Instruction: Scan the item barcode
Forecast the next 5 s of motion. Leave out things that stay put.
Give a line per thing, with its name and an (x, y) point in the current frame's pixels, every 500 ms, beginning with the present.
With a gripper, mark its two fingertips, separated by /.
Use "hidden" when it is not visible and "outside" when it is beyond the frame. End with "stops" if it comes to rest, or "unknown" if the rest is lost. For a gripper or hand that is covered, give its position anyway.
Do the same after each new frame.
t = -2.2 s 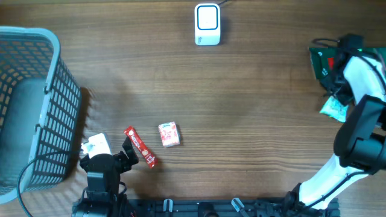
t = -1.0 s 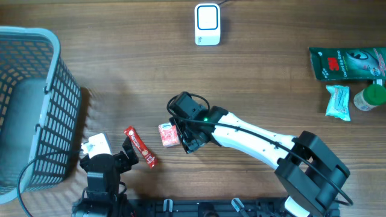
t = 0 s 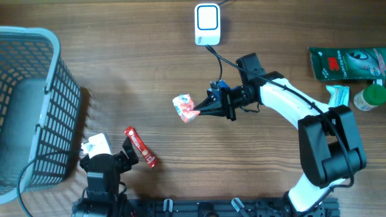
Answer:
small pink and white packet: (185, 108) (202, 105) (218, 103) (216, 34) hidden (352, 81) hidden (355, 80) stops
red stick sachet: (141, 146) (141, 146) (141, 146) (141, 146) (141, 146) (141, 146) (141, 146) (141, 146) (142, 146) (142, 146) (151, 142)
robot's left gripper: (98, 149)/(127, 139) (98, 149)/(127, 139) (98, 149)/(127, 139) (98, 149)/(127, 139) (98, 149)/(127, 139) (98, 149)/(127, 139) (98, 149)/(127, 139) (98, 152)/(127, 142) (105, 116)/(130, 110) (137, 138)/(137, 138) (143, 131)/(143, 131)
robot's right gripper: (196, 111)/(196, 112) (222, 117)/(223, 118) (232, 126)/(233, 126) (227, 50)/(228, 50) (221, 21)/(221, 21) (355, 71)/(356, 72) (225, 72)/(249, 87) (219, 122)/(219, 122) (264, 119)/(264, 119) (269, 131)/(270, 132) (254, 125)/(255, 125)

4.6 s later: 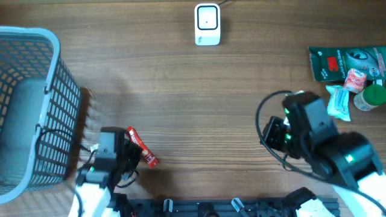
red stick sachet: (142, 146) (154, 141) (157, 145) (161, 148) (191, 145) (191, 145) (191, 145) (191, 145) (191, 145) (191, 145) (187, 147)
robot's left gripper: (138, 149)/(138, 149) (153, 122)/(153, 122) (151, 116)/(151, 116) (148, 151)/(148, 151) (213, 121)/(213, 121) (52, 49)/(85, 28) outside/(51, 32) outside/(17, 124) outside/(64, 190) outside/(61, 179) (53, 158)/(101, 155)
robot's right gripper: (266, 131)/(266, 131) (254, 125)/(255, 125) (255, 126)/(255, 127) (255, 127)/(255, 127) (257, 130)/(258, 131) (275, 129)/(275, 129) (264, 120)/(283, 131) (201, 129)/(219, 131) (186, 142)/(202, 133) (195, 145)/(201, 143) (181, 142)/(200, 128)

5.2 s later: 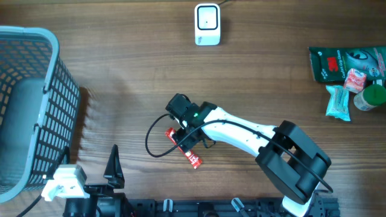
red stick sachet: (183, 148) (185, 147) (188, 139) (190, 129) (192, 122) (192, 120) (203, 114) (219, 114) (234, 127) (249, 62) (244, 26)
robot's left gripper: (71, 146)/(114, 145) (66, 143)/(111, 143) (70, 143)/(113, 141) (103, 130)/(134, 129) (110, 136)/(139, 134) (119, 118)/(150, 130) (122, 119)/(152, 132) stops
robot's right gripper: (182, 143)/(199, 129) (172, 149)/(184, 135) (186, 141)/(186, 141) (198, 126)/(198, 127) (189, 119)/(189, 120) (189, 119)/(189, 120) (189, 114)/(189, 114) (209, 114)/(209, 114) (229, 124)/(229, 124) (262, 52)/(263, 52) outside

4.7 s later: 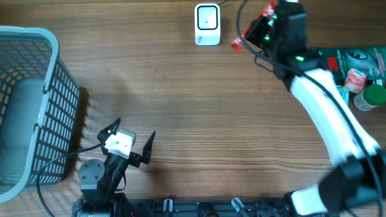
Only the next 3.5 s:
red stick sachet: (254, 26) (238, 26) (278, 63) (350, 119) (348, 122) (345, 125) stops
robot's right gripper: (252, 23)/(253, 23) (215, 5)/(215, 5) (316, 55)/(316, 55) (345, 109)/(358, 129) (344, 79)/(372, 103) (316, 118)/(355, 116) (277, 112)/(307, 109) (276, 112)/(306, 110)

